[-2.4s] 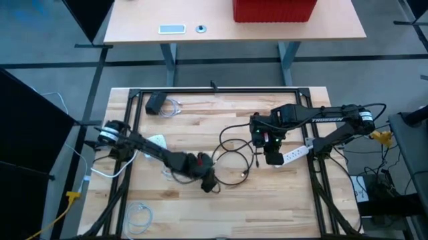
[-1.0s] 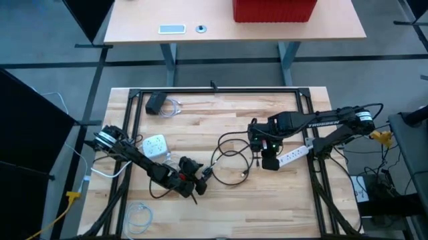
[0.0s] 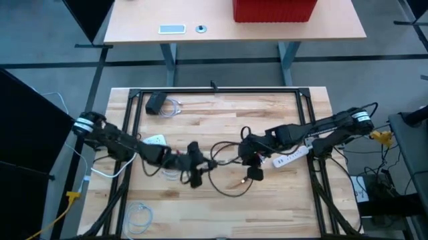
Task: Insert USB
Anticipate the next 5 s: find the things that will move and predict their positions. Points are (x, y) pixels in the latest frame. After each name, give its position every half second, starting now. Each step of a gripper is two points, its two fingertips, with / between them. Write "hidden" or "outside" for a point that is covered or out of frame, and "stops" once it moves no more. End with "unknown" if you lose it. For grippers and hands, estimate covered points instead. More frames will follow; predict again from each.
right gripper: (233, 160)/(233, 163) (232, 162)/(232, 164) (231, 164)/(231, 166) (230, 163)/(230, 165) (230, 163)/(230, 165) (230, 166)/(230, 169) (230, 167)/(230, 170) stops

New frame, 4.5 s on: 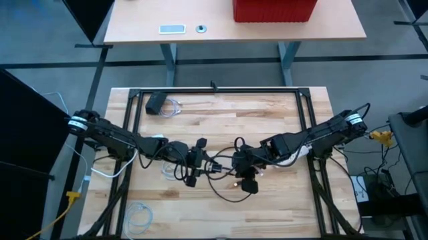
black USB charger: (217, 168) (217, 168) (217, 167) (216, 167) (216, 168) (216, 169) (217, 169) (217, 169) (218, 168) (218, 168) (209, 159)
short black USB cable: (240, 171) (239, 170) (239, 170) (238, 169) (237, 170) (237, 171) (238, 171) (238, 172) (238, 176) (235, 177) (232, 170)
left gripper: (218, 165)/(217, 172) (218, 164)/(217, 172) (218, 164)/(217, 171) (218, 164)/(216, 171) (217, 165)/(216, 172) (217, 165)/(216, 173) (218, 165)/(217, 173) (219, 165)/(217, 173) (219, 164)/(218, 172) (219, 165)/(218, 172) (211, 156)/(209, 163)

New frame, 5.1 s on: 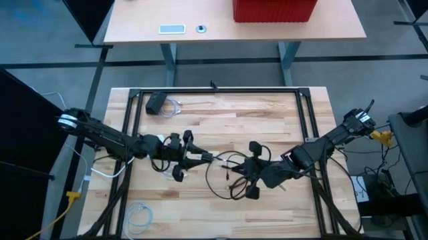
right gripper: (229, 167)/(229, 170) (226, 166)/(226, 169) (224, 165)/(224, 168) (221, 164)/(221, 167) (221, 162)/(221, 165) (221, 163)/(221, 165) stops

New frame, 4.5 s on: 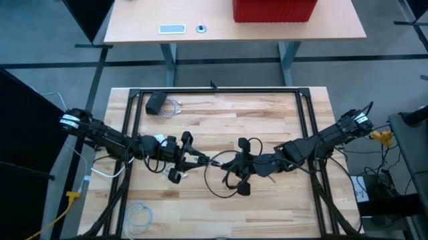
black USB charger: (203, 160) (204, 160) (204, 161) (204, 161) (204, 161) (206, 158) (207, 154) (208, 148) (198, 138) stops
long black USB cable: (225, 173) (224, 173) (224, 173) (224, 173) (225, 172) (226, 170) (228, 168) (229, 165) (230, 159) (234, 157) (234, 157)
short black USB cable: (231, 171) (229, 171) (227, 171) (228, 171) (229, 169) (230, 164) (230, 158) (230, 152) (230, 145) (231, 141) (225, 144)
left gripper: (205, 156)/(203, 164) (206, 156)/(204, 164) (206, 157)/(204, 165) (206, 157)/(204, 165) (206, 157)/(204, 165) (208, 155)/(206, 162) (209, 150)/(208, 158) (210, 145)/(209, 152) (202, 134)/(201, 141) stops
right gripper: (219, 165)/(219, 167) (218, 165)/(218, 167) (216, 165)/(216, 167) (216, 165)/(216, 168) (218, 164)/(218, 167) (221, 158)/(221, 163) (226, 150)/(227, 160) (231, 143)/(233, 157) (242, 129)/(244, 155) (216, 136)/(221, 151) (203, 137)/(205, 147)

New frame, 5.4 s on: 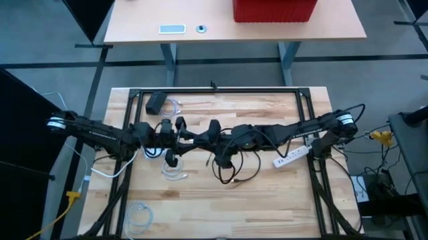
black USB charger: (199, 139) (198, 140) (211, 140) (240, 139) (263, 145) (281, 152) stops
long black USB cable: (235, 157) (235, 157) (237, 158) (243, 161) (247, 162) (249, 162) (250, 159) (250, 156) stops
short black USB cable: (219, 147) (220, 149) (233, 152) (260, 161) (274, 170) (284, 177) stops
left gripper: (200, 136)/(199, 143) (200, 137)/(199, 144) (201, 137)/(200, 147) (203, 136)/(200, 152) stops
right gripper: (195, 137)/(195, 145) (194, 138)/(194, 145) (207, 137)/(208, 144) (237, 136)/(239, 143) (261, 142)/(263, 149) (280, 149)/(282, 155) stops

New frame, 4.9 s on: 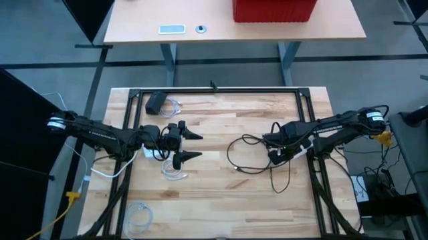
long black USB cable: (250, 155) (249, 153) (247, 151) (249, 148) (251, 146) (253, 145) stops
left gripper: (203, 138)/(203, 153) (203, 138)/(203, 153) (203, 138)/(203, 153) (203, 138)/(203, 153) (203, 137)/(203, 153) (203, 135)/(203, 151) (206, 126)/(210, 141) (209, 118)/(216, 132) (206, 117)/(215, 128) (205, 123)/(214, 133) (202, 128)/(210, 138)
right gripper: (283, 148)/(286, 155) (281, 146)/(285, 156) (280, 143)/(284, 157) (269, 135)/(273, 151) (259, 122)/(259, 142) (251, 105)/(239, 129) (241, 112)/(235, 128) (233, 121)/(231, 129) (234, 136)/(235, 141) (238, 152)/(238, 155) (240, 162)/(241, 164)

